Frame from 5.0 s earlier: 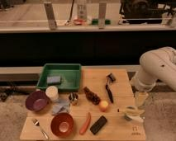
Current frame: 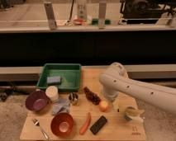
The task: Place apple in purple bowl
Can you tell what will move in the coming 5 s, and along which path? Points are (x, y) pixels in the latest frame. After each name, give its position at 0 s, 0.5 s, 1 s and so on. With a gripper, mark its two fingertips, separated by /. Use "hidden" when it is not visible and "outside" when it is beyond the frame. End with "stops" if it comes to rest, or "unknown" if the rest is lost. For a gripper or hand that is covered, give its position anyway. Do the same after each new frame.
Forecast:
robot gripper: (102, 100)/(116, 110) (101, 100)/(116, 110) (100, 101)/(115, 110) (100, 101)/(115, 110) (99, 101)/(115, 110) (98, 101)/(114, 110) (98, 101)/(114, 110) (97, 101)/(113, 110) (96, 101)/(113, 109) stops

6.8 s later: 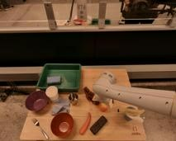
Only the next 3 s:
red-yellow apple: (104, 106) (104, 106) (103, 106) (103, 107) (103, 107) (102, 107) (103, 102)
robot gripper: (94, 101)/(111, 108) (94, 101)/(110, 108) (94, 101)/(110, 108) (95, 102)/(111, 109) (96, 104)/(111, 110) (98, 105)/(108, 108) (99, 99)/(109, 105)

